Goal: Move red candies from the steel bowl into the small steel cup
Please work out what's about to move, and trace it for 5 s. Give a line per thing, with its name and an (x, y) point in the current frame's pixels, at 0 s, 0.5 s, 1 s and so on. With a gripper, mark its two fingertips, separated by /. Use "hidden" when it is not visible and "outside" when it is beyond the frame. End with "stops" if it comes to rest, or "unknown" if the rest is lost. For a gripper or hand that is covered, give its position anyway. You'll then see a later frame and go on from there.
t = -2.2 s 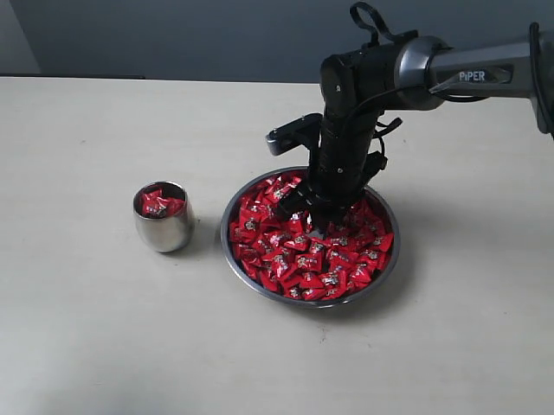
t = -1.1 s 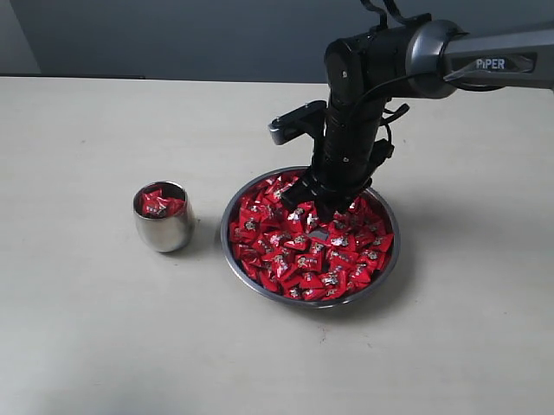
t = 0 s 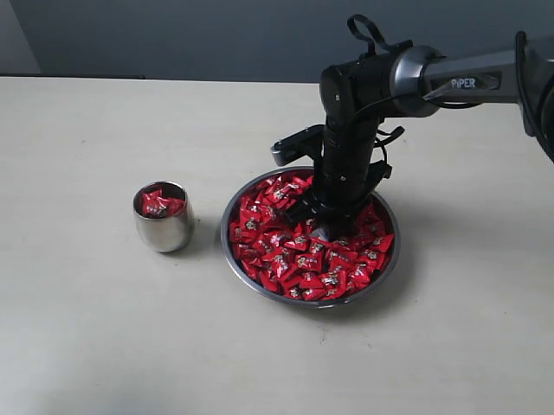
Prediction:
red wrapped candy: (336, 231) (332, 222) (322, 197) (286, 158) (237, 147) (207, 151) (177, 156) (169, 162) (167, 168) (164, 175) (164, 176)
robot's right gripper: (321, 248)/(337, 238) (324, 246)/(334, 240) (315, 195)/(325, 190) (289, 169)/(300, 166) (181, 141)/(192, 137) (152, 163)/(159, 156) (167, 173)/(171, 164) (175, 185)/(180, 176) (151, 184)/(157, 174) (154, 190)/(159, 180) (156, 192)/(161, 182)

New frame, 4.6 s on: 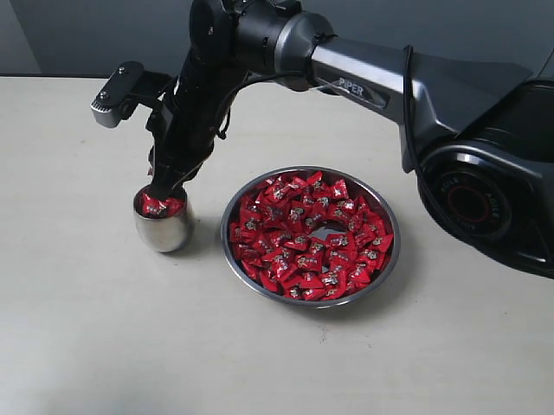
red wrapped candy: (164, 176) (164, 176) (164, 176) (165, 182) (169, 189) stops
robot's right gripper: (155, 191)/(160, 181) (156, 192)/(161, 182) (156, 192)/(161, 182) (156, 193)/(161, 183) (153, 200)/(163, 180) (143, 180)/(155, 160) (153, 153)/(164, 136) (151, 106)/(151, 106) (208, 67)/(208, 67) (344, 44)/(344, 44) (419, 38)/(419, 38)

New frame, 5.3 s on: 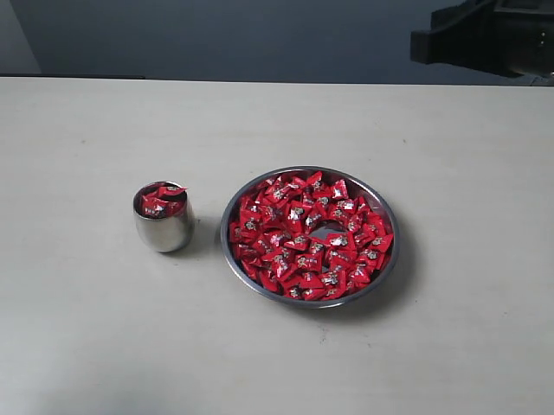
robot's right gripper: (436, 19)/(436, 19) (457, 97)/(458, 97) (508, 89)/(508, 89) outside outside outside outside outside stops

